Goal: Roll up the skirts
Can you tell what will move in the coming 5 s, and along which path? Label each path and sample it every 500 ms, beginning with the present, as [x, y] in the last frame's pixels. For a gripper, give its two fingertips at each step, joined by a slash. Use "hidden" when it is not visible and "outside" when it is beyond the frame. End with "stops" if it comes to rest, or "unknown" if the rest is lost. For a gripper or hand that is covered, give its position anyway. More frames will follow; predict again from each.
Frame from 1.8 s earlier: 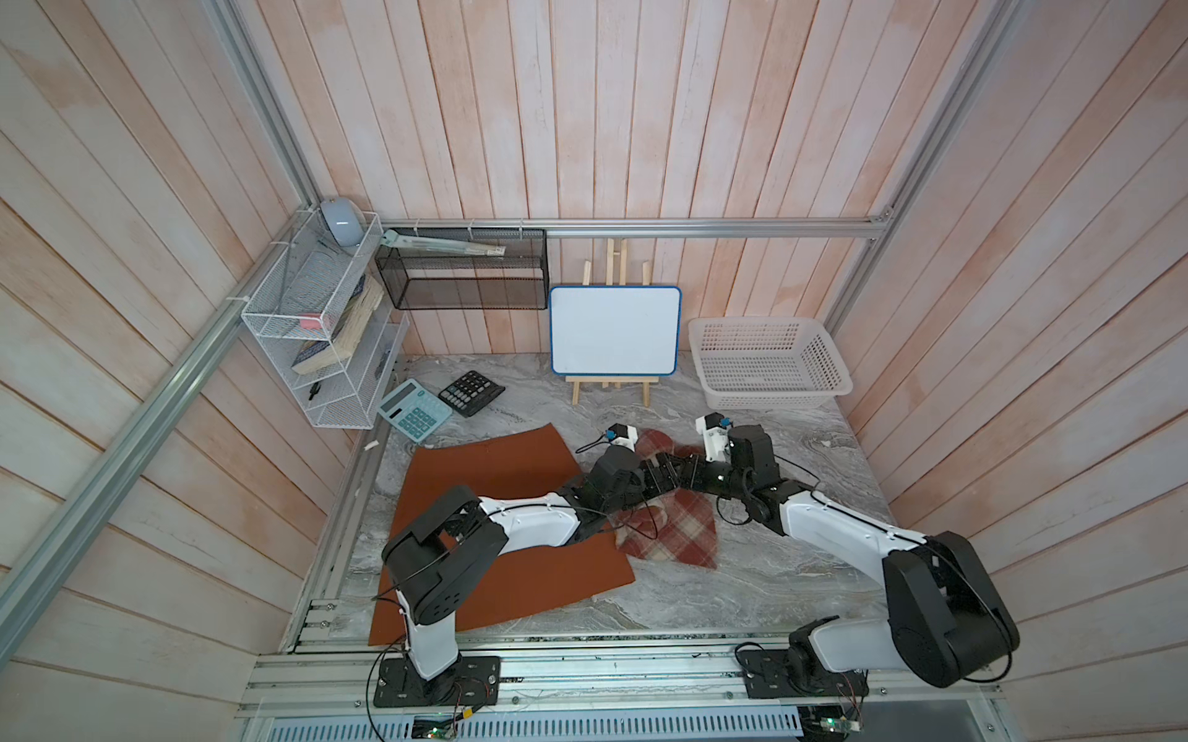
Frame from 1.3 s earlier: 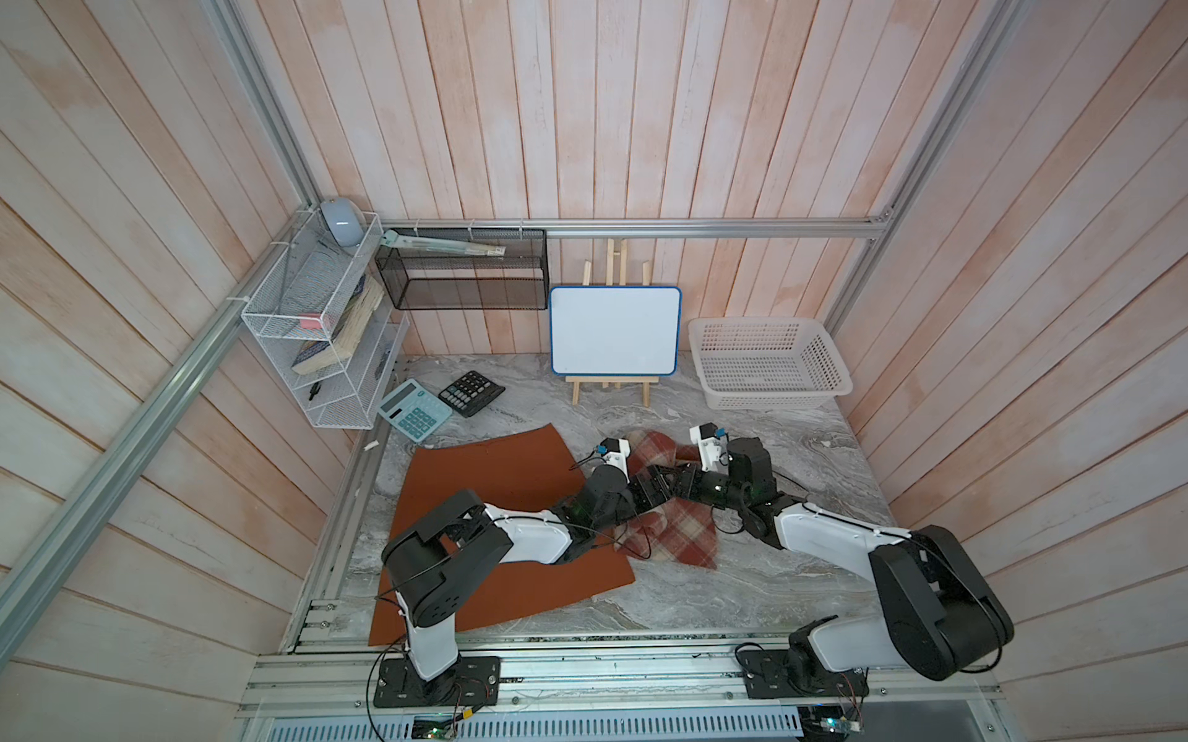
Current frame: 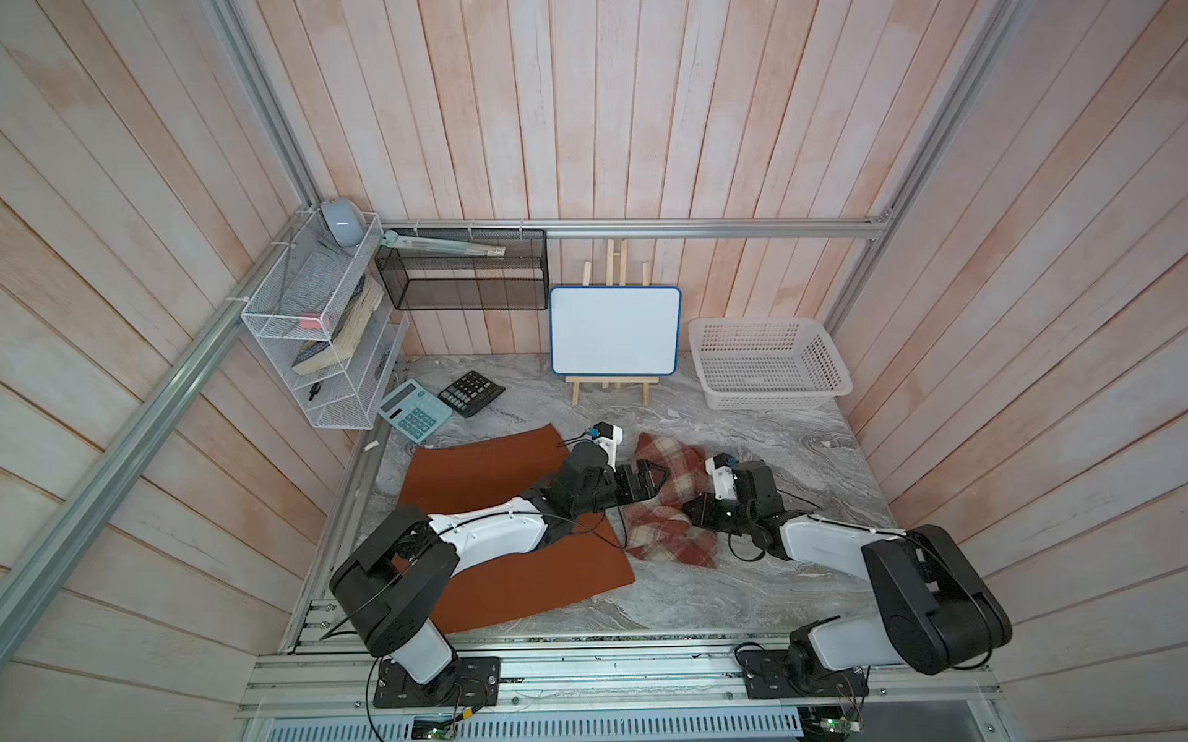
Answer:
red plaid skirt: [670, 501] [673, 501] [675, 501] [680, 501] [693, 501] [703, 501] stops
robot's left gripper: [637, 481]/[670, 473] [631, 489]/[662, 481] [663, 485]/[666, 485] [684, 483]/[688, 483] [695, 484]/[699, 483] [710, 488]/[714, 488] [722, 500]/[726, 500] [707, 497]/[727, 494] [709, 496]/[726, 493] [715, 515]/[725, 512] [708, 510]/[718, 507]
robot's right gripper: [683, 508]/[684, 508] [682, 511]/[683, 511] [681, 510]/[681, 511] [673, 511]/[677, 513] [700, 503]/[705, 504] [713, 506]/[713, 507] [717, 529]/[718, 529] [721, 539]/[722, 540] [722, 540]/[723, 540] [737, 516]/[738, 516] [731, 471]/[731, 472]

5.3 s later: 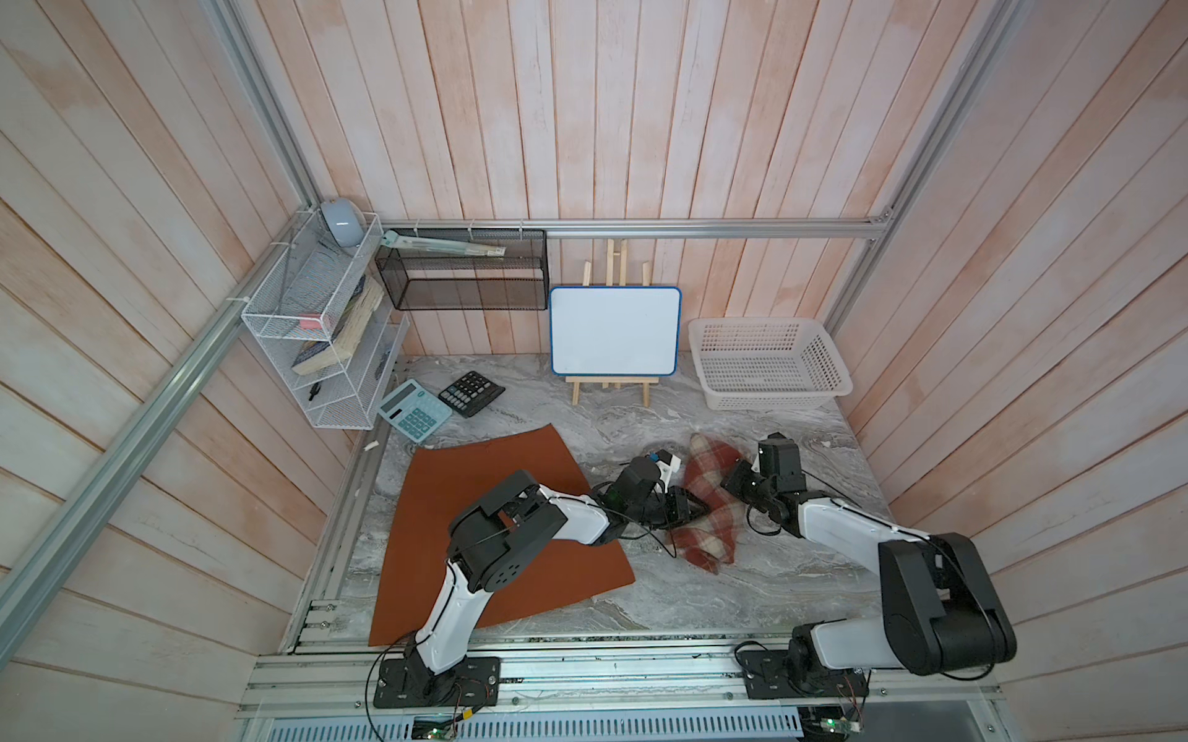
red plaid skirt: [709, 503] [707, 503] [707, 501] [707, 501] [706, 502] [705, 503] [704, 504] [701, 505] [701, 504] [713, 483] [748, 394]
robot's left gripper: [701, 514]/[710, 510] [692, 531]/[698, 529] [678, 512]/[688, 509] [707, 471]/[719, 470] [710, 506]/[720, 506] [693, 514]/[701, 514] [687, 512]/[694, 512] [681, 510]/[688, 510] [679, 507]/[687, 506] [640, 462]/[659, 458] [620, 462]/[639, 458]
robot's right gripper: [729, 476]/[729, 476] [723, 472]/[723, 473] [730, 463]/[730, 463] [733, 455]/[741, 460] [724, 487]/[746, 500] [718, 499]/[739, 512] [714, 506]/[737, 520] [700, 508]/[719, 519] [702, 510]/[707, 514] [706, 500]/[713, 503] [748, 397]/[757, 401]

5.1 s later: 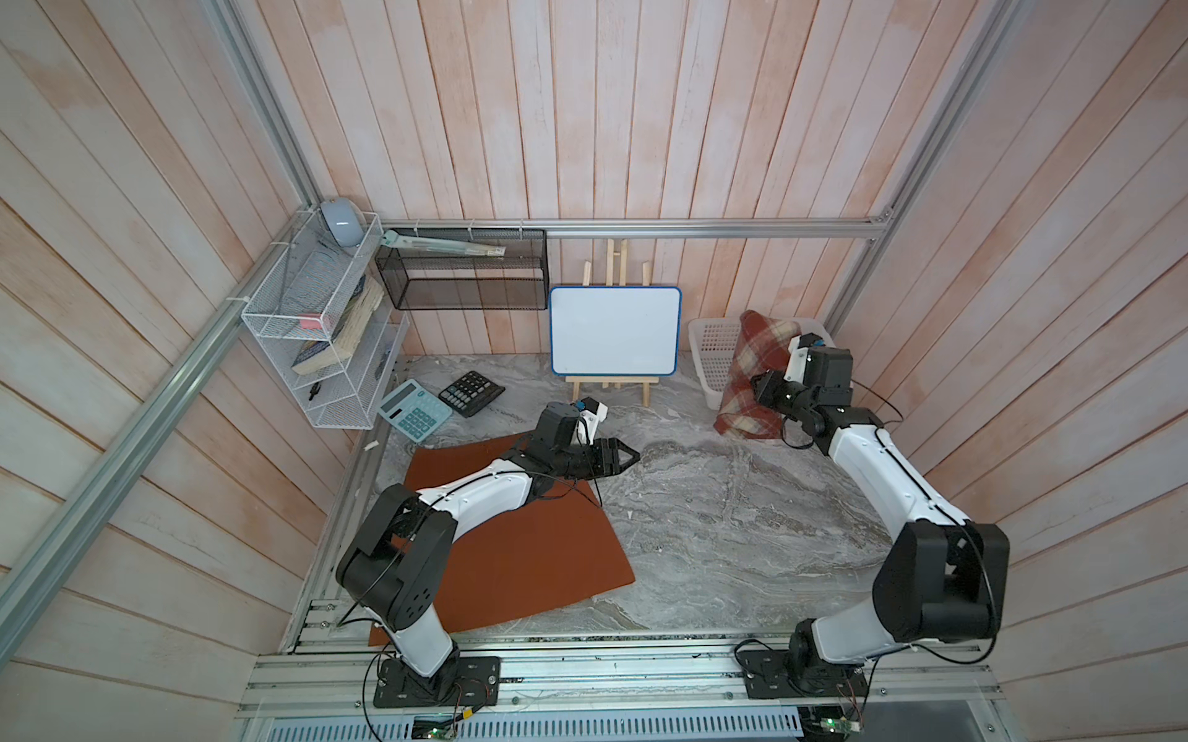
red plaid skirt: [755, 377] [761, 334] [754, 345] [748, 364] [734, 411] [713, 466] [712, 487] [717, 475] [714, 472] [709, 472] [705, 473]
white plastic basket: [769, 362] [769, 362] [769, 362] [769, 367] [761, 413] [741, 461] [750, 485] [754, 486] [753, 482] [753, 477] [752, 472]
robot's left gripper: [620, 461]/[639, 457] [628, 459]/[645, 456] [629, 466]/[645, 464] [629, 466]/[644, 464] [629, 463]/[645, 461] [630, 468]/[643, 463] [658, 460]/[667, 456] [663, 454]/[671, 451] [650, 455]/[658, 452] [658, 450]/[666, 448] [633, 434]/[651, 429]
robot's right gripper: [752, 380]/[761, 384] [756, 337]/[765, 340] [744, 359]/[752, 361] [742, 374]/[751, 376] [728, 418]/[736, 421] [705, 476]/[714, 480] [708, 495]/[717, 500] [713, 479]/[723, 482] [700, 485]/[708, 487] [702, 498]/[711, 500] [707, 489]/[715, 492]

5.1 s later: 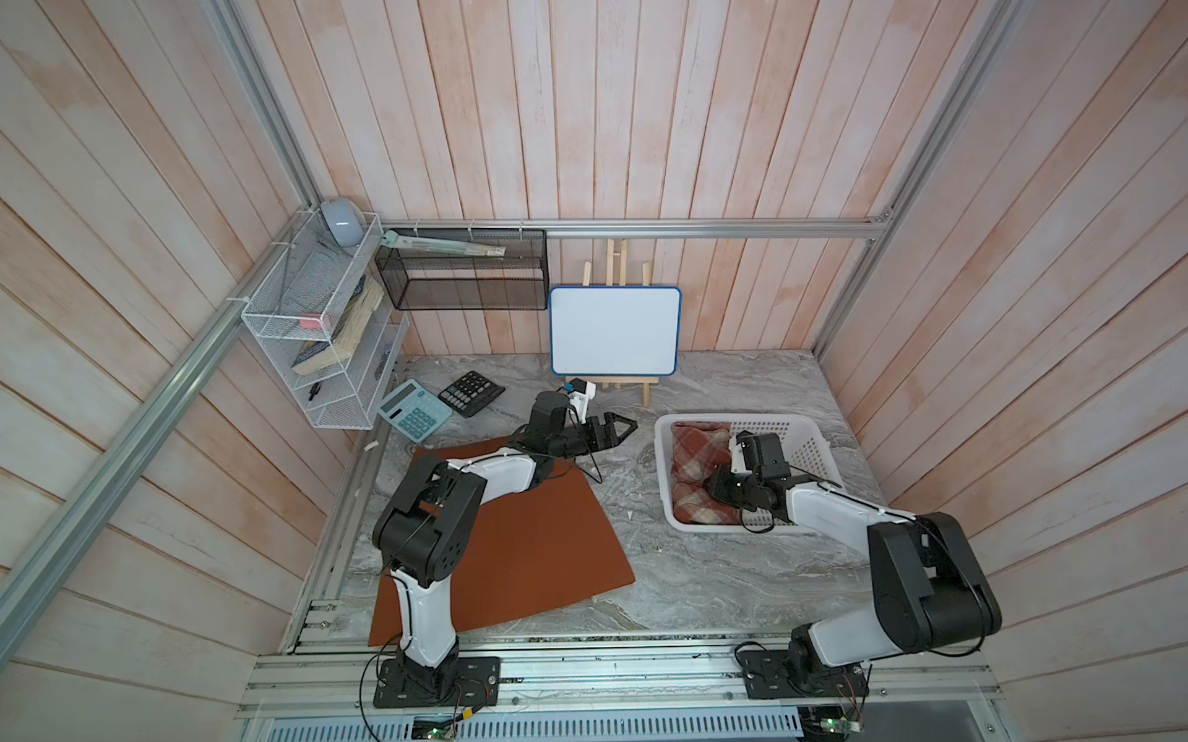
red plaid skirt: [704, 473] [705, 471] [705, 471] [705, 471] [705, 471] [710, 474] [738, 491] [781, 505] stops
rust-brown skirt: [498, 531] [498, 531] [498, 531] [498, 531] [498, 531] [498, 531] [498, 531] [498, 531] [498, 531] [520, 528] [522, 542]
white plastic basket: [752, 471] [752, 471] [752, 471] [752, 471] [752, 471] [756, 474] [786, 488] [834, 503] stops
robot's left gripper: [614, 433]/[637, 426] [590, 435]/[617, 430] [552, 455]/[577, 444] [522, 444]/[522, 444] [502, 496]/[502, 496] [502, 527]/[502, 527] [503, 525]/[503, 525] [502, 520]/[502, 520] [500, 534]/[500, 534] [503, 539]/[503, 539] [523, 512]/[523, 512]
robot's right gripper: [706, 486]/[715, 490] [712, 475]/[733, 483] [723, 462]/[746, 470] [699, 460]/[700, 460] [578, 461]/[579, 461] [554, 445]/[555, 445] [635, 462]/[635, 462] [618, 442]/[619, 442] [557, 451]/[558, 451] [591, 461]/[591, 460] [622, 503]/[622, 503]

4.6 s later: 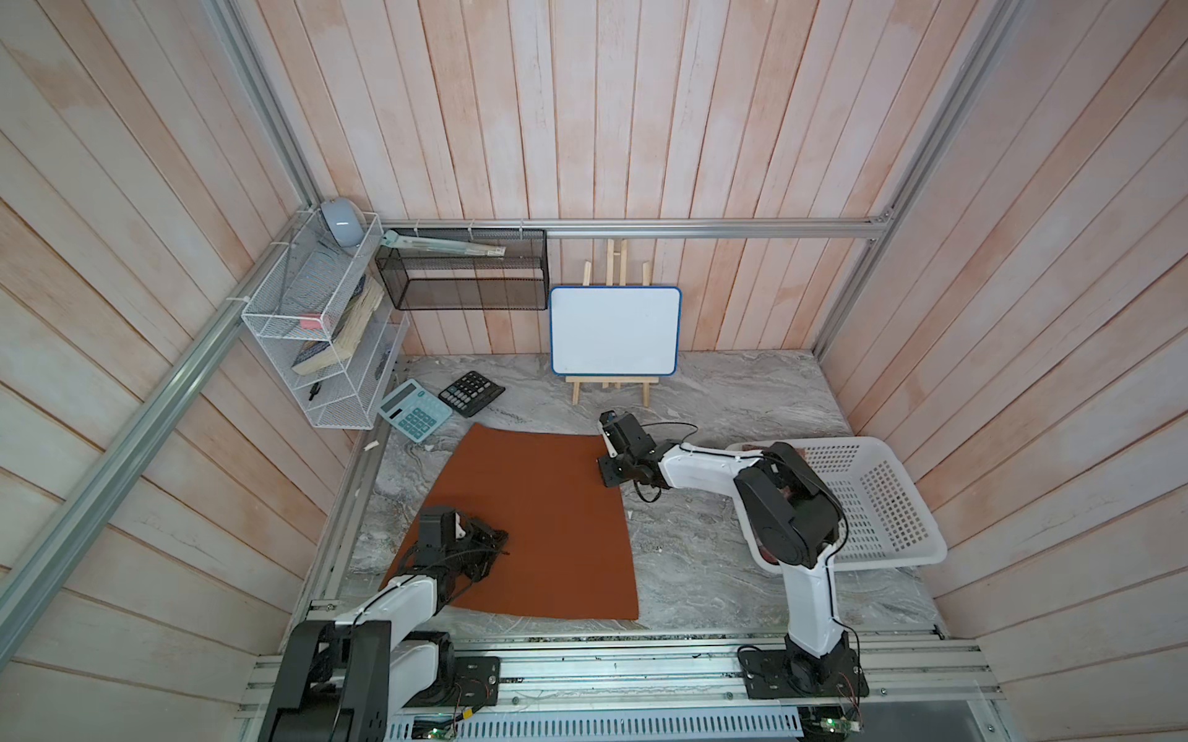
rust-brown skirt: [525, 527] [522, 546] [522, 562] [522, 562] [522, 562] [558, 541] [588, 538] [588, 538] [588, 538] [596, 519] [600, 505]
robot's left gripper: [505, 535]/[505, 535] [526, 510]/[526, 510] [533, 475]/[533, 475] [502, 512]/[502, 512] [504, 519]/[504, 519] [506, 505]/[506, 505] [530, 489]/[530, 489] [531, 494]/[531, 494] [515, 525]/[515, 525] stops
robot's right gripper: [606, 466]/[607, 466] [619, 515]/[619, 515] [618, 525]/[618, 525] [559, 474]/[560, 473] [554, 466]/[554, 466] [615, 458]/[615, 458] [659, 483]/[660, 483] [612, 478]/[612, 478] [545, 502]/[545, 501] [576, 467]/[576, 466] [585, 454]/[585, 454]

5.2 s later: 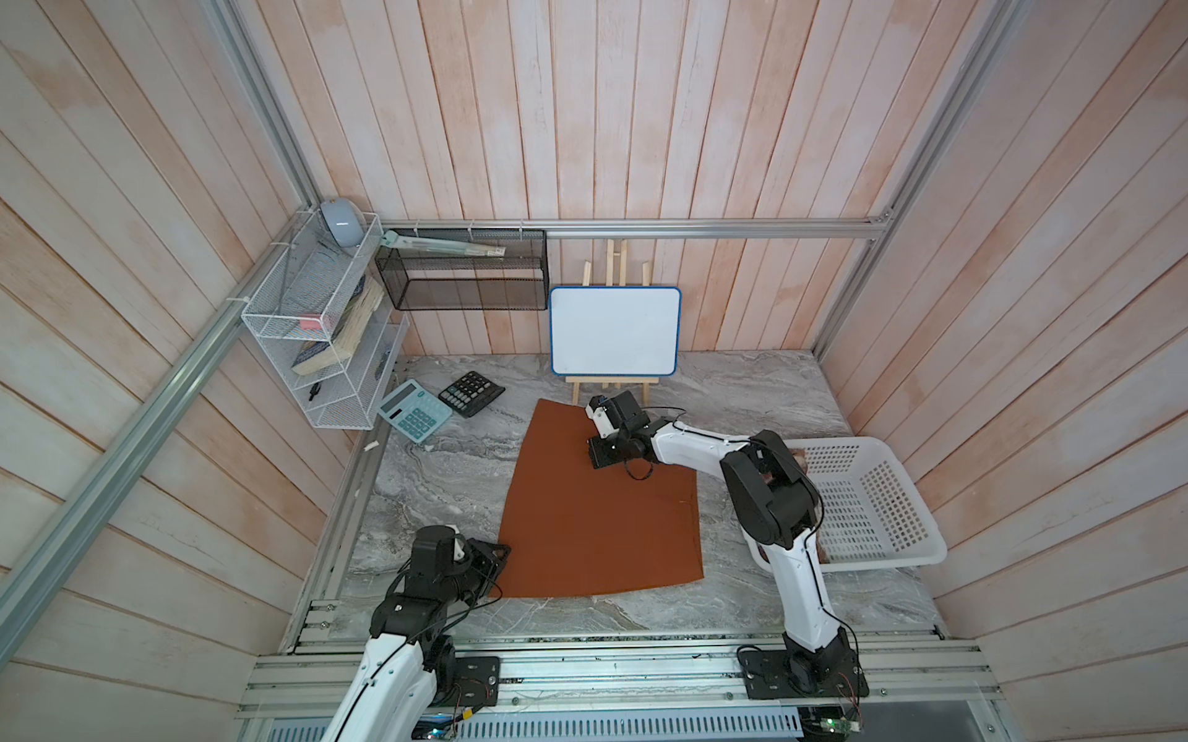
rust-brown skirt: [600, 505] [600, 505] [600, 505] [600, 505] [600, 503] [600, 503] [600, 500] [601, 493] [607, 471] [609, 458] [608, 454]
robot's left gripper: [504, 559]/[509, 548] [485, 603]/[491, 577] [488, 592]/[492, 576] [494, 583]/[494, 583] [505, 571]/[505, 571] [505, 565]/[506, 565] [506, 564]/[506, 564] [505, 547]/[505, 546] [517, 474]/[517, 474] [526, 414]/[526, 414] [529, 402]/[529, 401]
robot's right gripper: [588, 454]/[589, 453] [596, 441]/[602, 439] [628, 468]/[633, 467] [647, 479]/[653, 478] [699, 561]/[715, 564] [696, 572]/[713, 578] [696, 576]/[699, 578] [699, 567]/[700, 567] [710, 504]/[711, 504] [706, 465]/[707, 465] [701, 448]/[702, 448]

